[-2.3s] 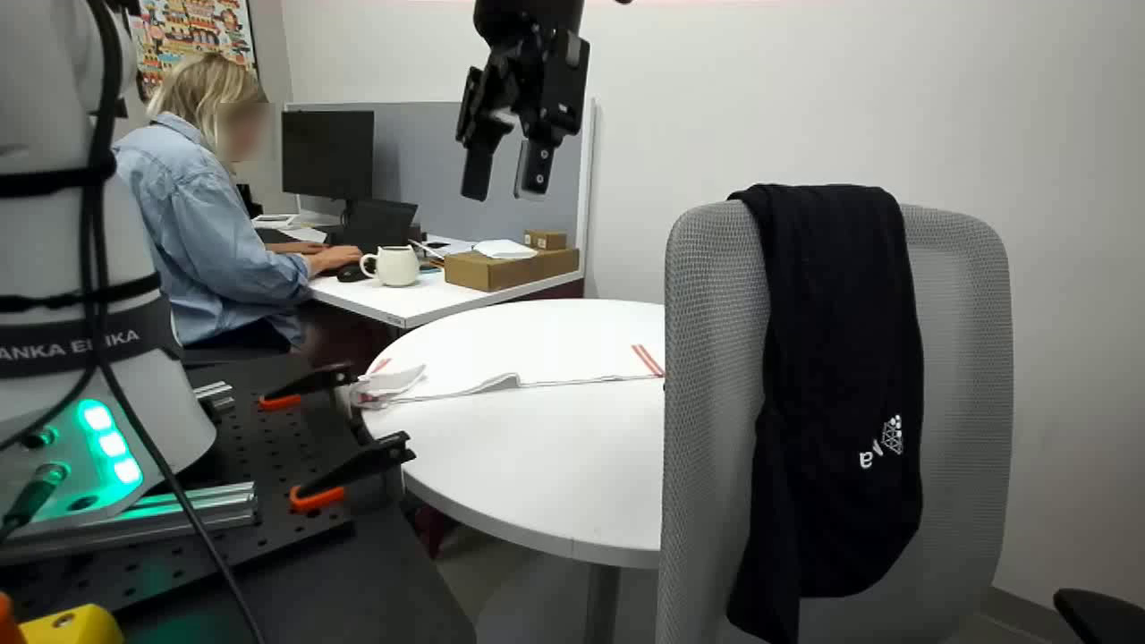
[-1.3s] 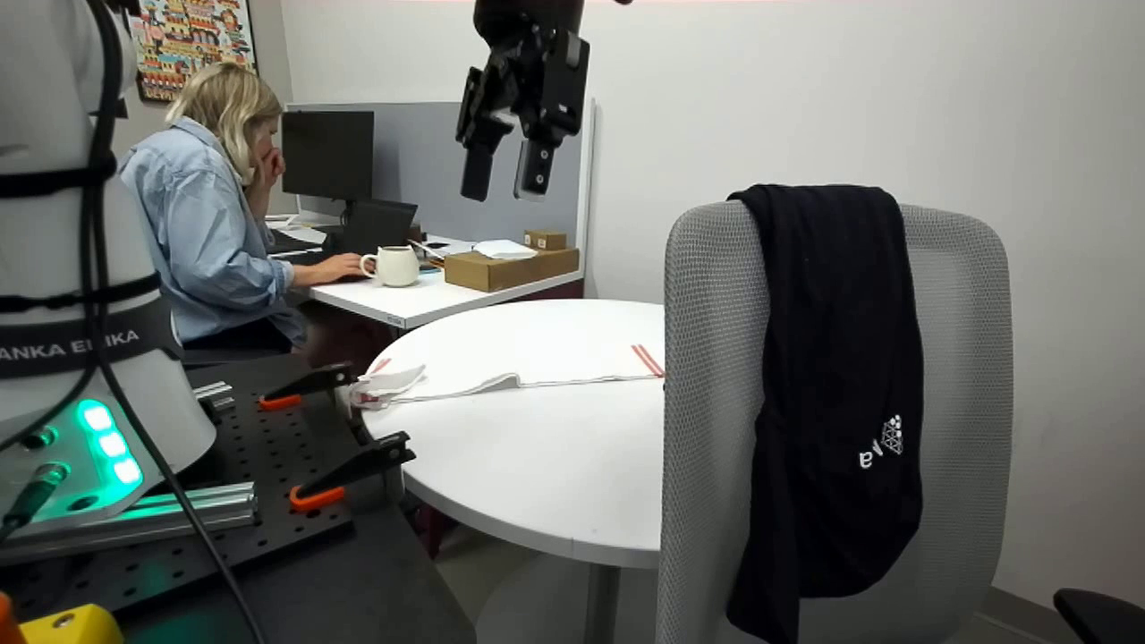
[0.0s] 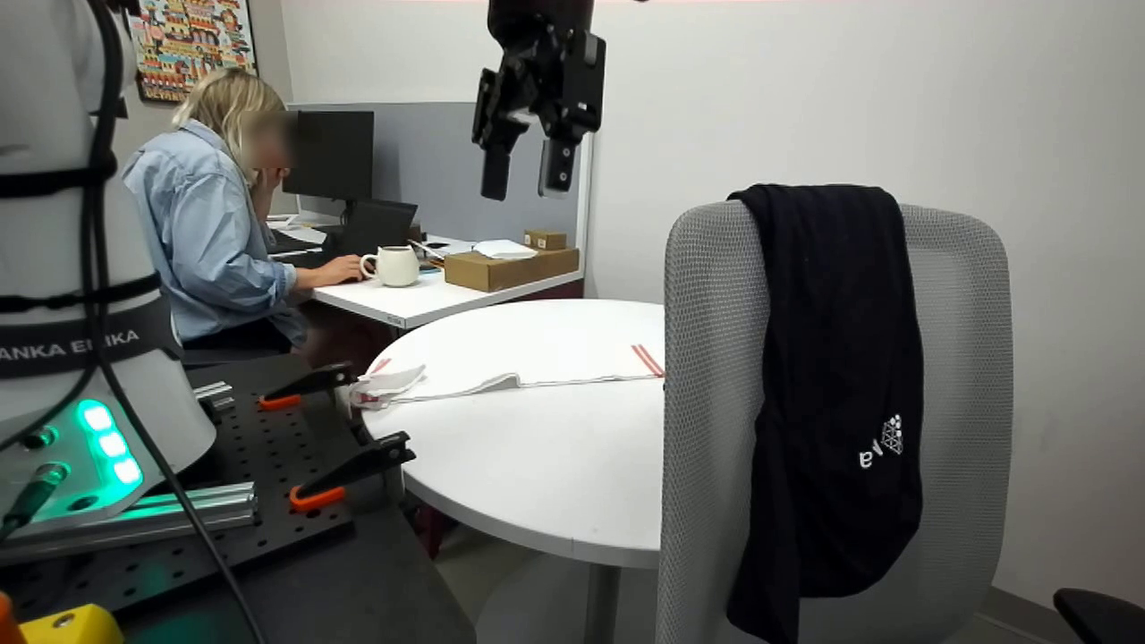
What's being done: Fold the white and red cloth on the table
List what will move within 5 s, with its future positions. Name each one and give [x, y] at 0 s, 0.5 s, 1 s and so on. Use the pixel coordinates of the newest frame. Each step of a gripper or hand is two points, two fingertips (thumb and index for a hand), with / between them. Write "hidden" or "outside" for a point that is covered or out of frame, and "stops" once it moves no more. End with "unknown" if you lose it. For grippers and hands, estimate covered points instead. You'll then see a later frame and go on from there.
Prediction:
hand on the left: [274, 175]/[281, 163] [274, 175]/[282, 163] [274, 175]/[283, 163] [274, 175]/[283, 163] [274, 175]/[283, 163] [274, 175]/[283, 163] [274, 175]/[283, 163] [273, 175]/[281, 162] [287, 204]/[298, 196] [309, 247]/[327, 243] [313, 250]/[330, 247]
gripper: [551, 198]/[496, 201] [578, 212]/[518, 215] [532, 234]/[477, 226] [504, 253]/[449, 239] [500, 271]/[445, 257] [490, 273]/[436, 256] [451, 284]/[402, 265] [447, 326]/[398, 307] [446, 353]/[396, 336] [441, 371]/[394, 356] [418, 376]/[400, 370]

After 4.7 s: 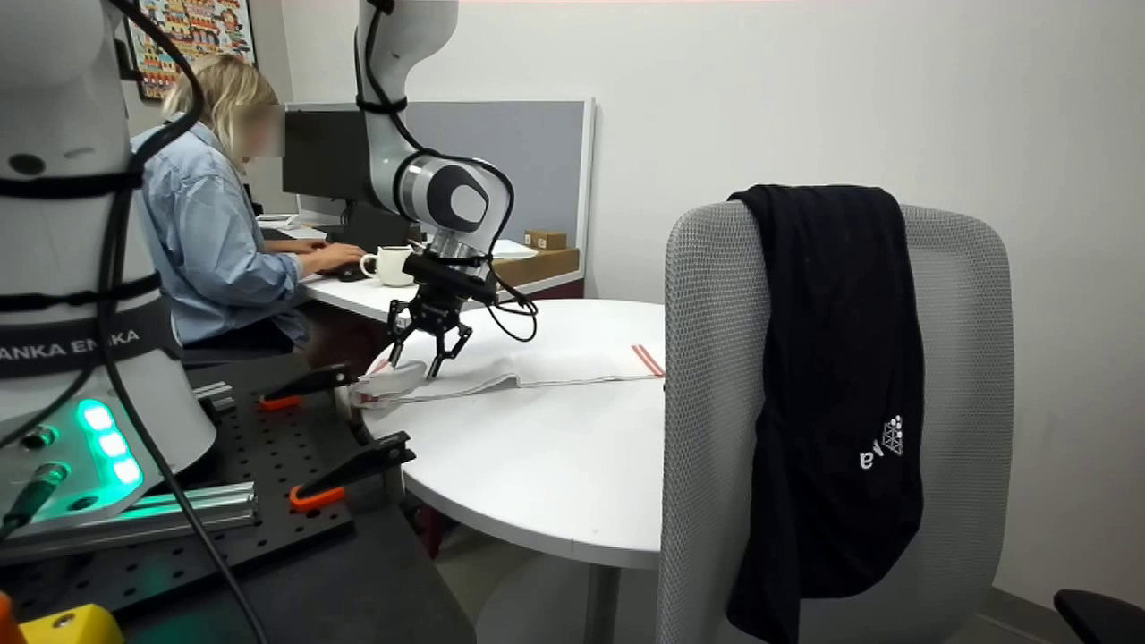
white cloth with red stripes: [517, 365] [517, 365] [515, 360] [511, 353] [490, 341] [434, 326] [445, 294] [494, 258] [512, 276] [555, 282] [583, 289]
hand on the left: [311, 249]/[329, 245] [315, 252]/[331, 248] [313, 249]/[330, 247] [308, 241]/[324, 237] [258, 169]/[261, 153] [258, 172]/[261, 157] [258, 171]/[262, 156] [259, 170]/[265, 154] [261, 170]/[267, 154] stops
gripper: [430, 376]/[396, 365] [412, 371]/[408, 369] [410, 327]/[407, 326] [409, 268]/[406, 267] [371, 237]/[368, 236] [320, 202]/[317, 202] [416, 128]/[413, 128] [489, 74]/[486, 74] [531, 132]/[528, 132] [592, 155]/[589, 155] [631, 152]/[628, 152]

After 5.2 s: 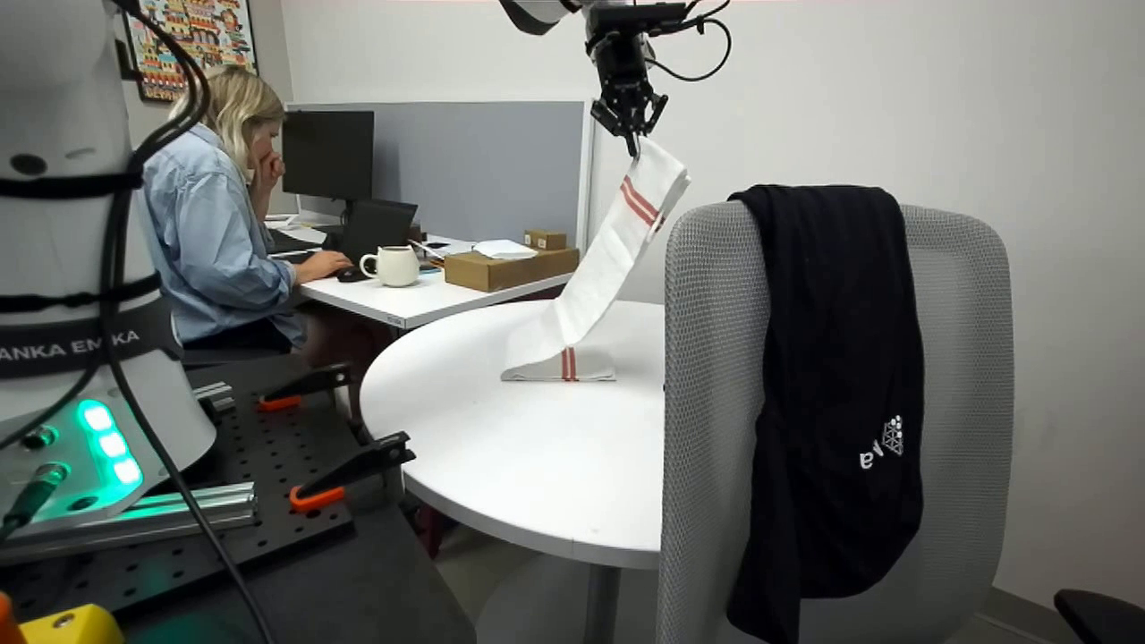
white cloth with red stripes: [594, 292] [612, 307] [625, 309] [629, 304] [623, 303] [607, 299] [585, 298] [569, 306] [552, 315] [551, 317] [567, 313]
hand on the left: [268, 168]/[274, 154] [268, 171]/[275, 155] [269, 173]/[277, 159] [270, 173]/[277, 161] [270, 173]/[277, 161] [270, 173]/[277, 161] [276, 185]/[285, 174] [292, 213]/[305, 206] [307, 241]/[324, 238] [311, 249]/[329, 247] [311, 249]/[329, 247]
gripper: [645, 158]/[642, 158] [671, 205]/[668, 205] [692, 200]/[690, 201] [689, 185]/[687, 186] [679, 196]/[676, 197] [615, 188]/[613, 189] [581, 184]/[579, 184] [557, 209]/[555, 208] [520, 233]/[517, 232] [513, 249]/[511, 248] [572, 238]/[569, 237]

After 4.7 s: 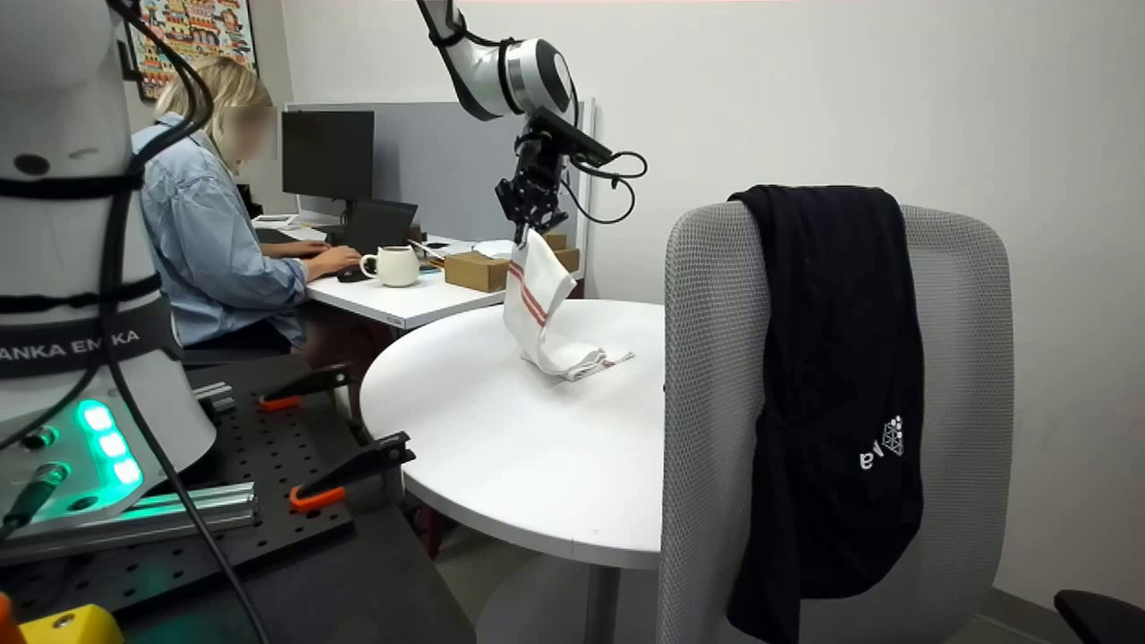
white cloth with red stripes: [553, 317] [573, 312] [583, 323] [587, 333] [586, 327] [586, 311] [584, 323] [579, 341] [576, 344] stops
hand on the left: [311, 249]/[329, 247] [310, 245]/[327, 243] [284, 199]/[289, 188] [265, 174]/[267, 159] [264, 167]/[267, 152] [277, 169]/[280, 153] stops
gripper: [528, 248]/[526, 247] [587, 238]/[584, 238] [607, 264]/[605, 264] [620, 283]/[618, 282] [605, 277]/[603, 277] [597, 231]/[595, 231] [608, 272]/[606, 272] [600, 313]/[598, 313] [576, 320]/[574, 319] [550, 321]/[546, 320] [552, 331]/[524, 321]

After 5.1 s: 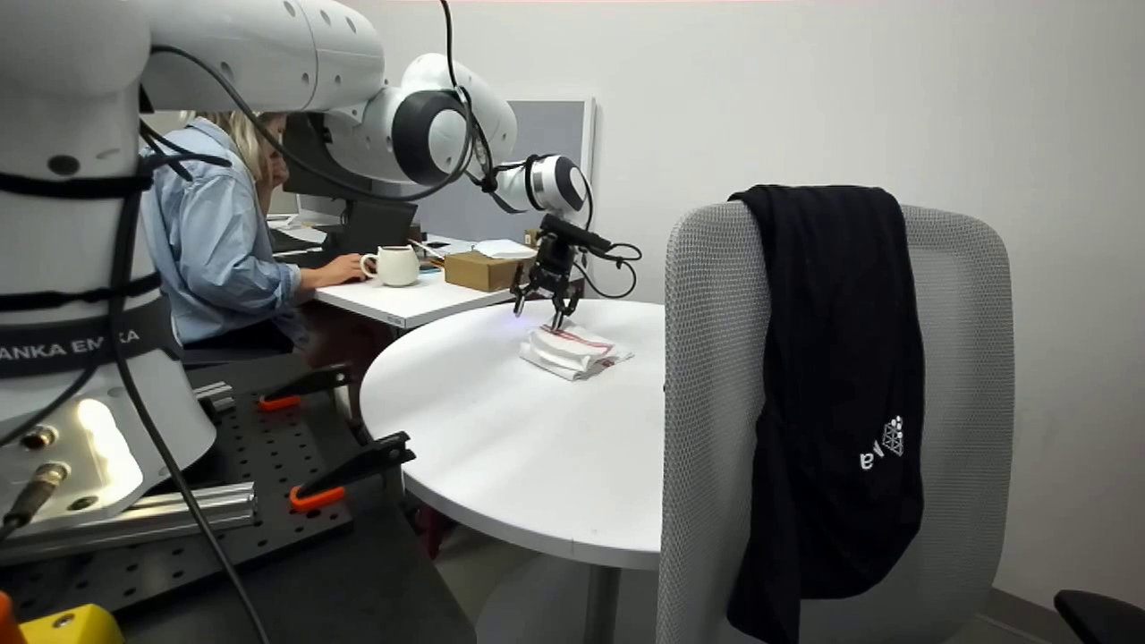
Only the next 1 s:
gripper: [553, 328]/[520, 316] [574, 275]/[533, 263] [607, 232]/[566, 226]

